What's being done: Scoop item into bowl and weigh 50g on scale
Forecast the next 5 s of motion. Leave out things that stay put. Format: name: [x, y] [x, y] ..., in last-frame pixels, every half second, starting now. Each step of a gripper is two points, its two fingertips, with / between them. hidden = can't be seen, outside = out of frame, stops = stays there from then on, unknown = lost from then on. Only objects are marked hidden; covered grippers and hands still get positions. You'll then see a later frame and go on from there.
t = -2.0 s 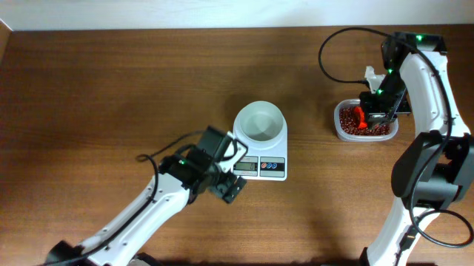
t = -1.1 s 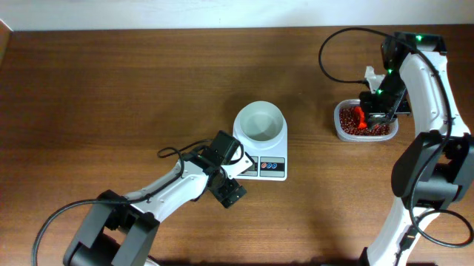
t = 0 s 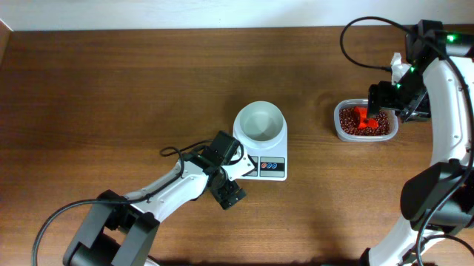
red measuring scoop: [365, 117] [365, 117] [365, 117] [366, 114] [370, 111] [381, 115] [378, 118] stops
robot's right gripper: [369, 116]/[401, 120] [365, 120]/[393, 124] [361, 128]/[391, 133] [368, 125]/[368, 125] [377, 117]/[377, 117] [386, 110]/[386, 110] [379, 115]/[379, 115] [368, 118]/[382, 122] [368, 112]/[387, 115] [358, 111]/[386, 113] [369, 115]/[379, 116]

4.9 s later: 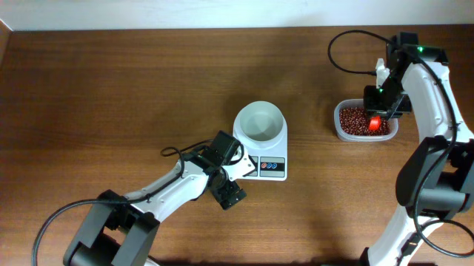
red measuring scoop: [376, 120] [376, 121] [373, 120] [371, 119] [377, 118] [387, 116] [388, 105] [385, 87] [350, 80] [295, 92] [279, 105]
robot's right gripper: [369, 116]/[379, 116] [371, 118]/[378, 118] [378, 118]/[378, 118] [371, 119]/[371, 119] [381, 117]/[381, 117] [395, 121]/[395, 121] [400, 113]/[400, 113] [407, 93]/[407, 93] [370, 87]/[370, 87] [310, 97]/[310, 97] [294, 108]/[294, 108]

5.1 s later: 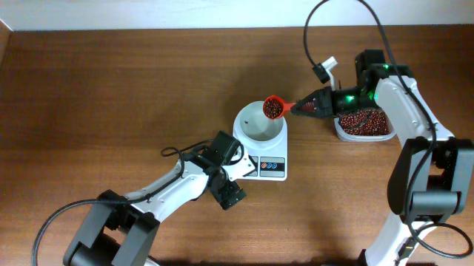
red measuring scoop: [278, 107] [276, 115] [272, 113] [268, 111] [283, 112] [324, 116] [366, 120] [372, 121] [379, 118] [388, 110] [396, 87]
robot's right gripper: [293, 109]/[293, 109] [288, 116]/[288, 116] [280, 114]/[280, 114] [267, 116]/[267, 116] [292, 110]/[292, 110] [390, 115]/[390, 115] [382, 123]/[382, 123] [378, 127]/[378, 128] [385, 119]/[385, 120] [399, 117]/[399, 117] [410, 94]/[410, 95]

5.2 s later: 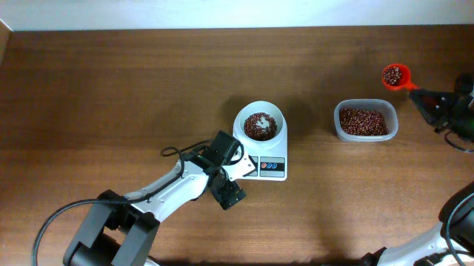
red measuring scoop: [400, 78] [352, 78] [289, 96] [273, 111] [277, 111] [274, 114] [273, 113] [275, 110] [276, 107] [278, 103] [276, 102]
robot's right gripper: [412, 92]/[412, 92] [366, 89]/[366, 89] [303, 102]/[303, 102] [282, 117]/[282, 117] [286, 113]/[287, 113] [281, 117]/[281, 117] [280, 116]/[281, 116] [280, 114]/[280, 114] [282, 114]/[282, 114] [288, 106]/[288, 106] [287, 104]/[287, 104]

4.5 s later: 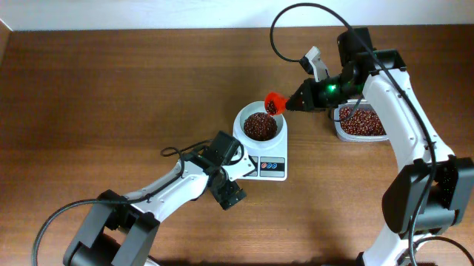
robot's left gripper: [220, 172]/[237, 199] [220, 171]/[238, 198] [220, 151]/[238, 182] [213, 152]/[230, 183] [218, 165]/[229, 196] [229, 164]/[236, 197] [225, 159]/[234, 190] stops
robot's right gripper: [288, 106]/[288, 106] [287, 104]/[287, 104] [287, 104]/[287, 104] [287, 104]/[287, 104] [287, 104]/[287, 104] [287, 105]/[288, 105] [288, 105]/[288, 105] [281, 116]/[281, 116] [281, 109]/[281, 109] stops

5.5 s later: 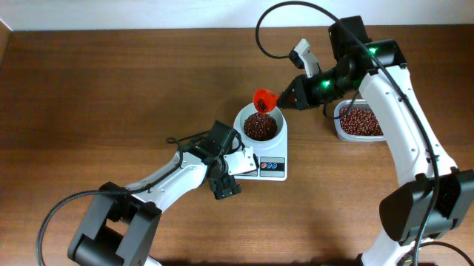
red measuring scoop: [267, 100] [268, 107] [272, 107] [273, 104] [272, 105] [273, 106] hidden hidden [329, 106] [352, 115] [367, 120]
robot's right gripper: [279, 103]/[279, 103] [280, 111]/[280, 111] [276, 113]/[276, 112] [281, 106]/[282, 106] [281, 106]/[281, 106] [283, 110]/[283, 110] [273, 111]/[273, 111] [279, 112]/[279, 112] [357, 102]/[358, 102] [370, 118]/[370, 118] [370, 120]/[370, 120]

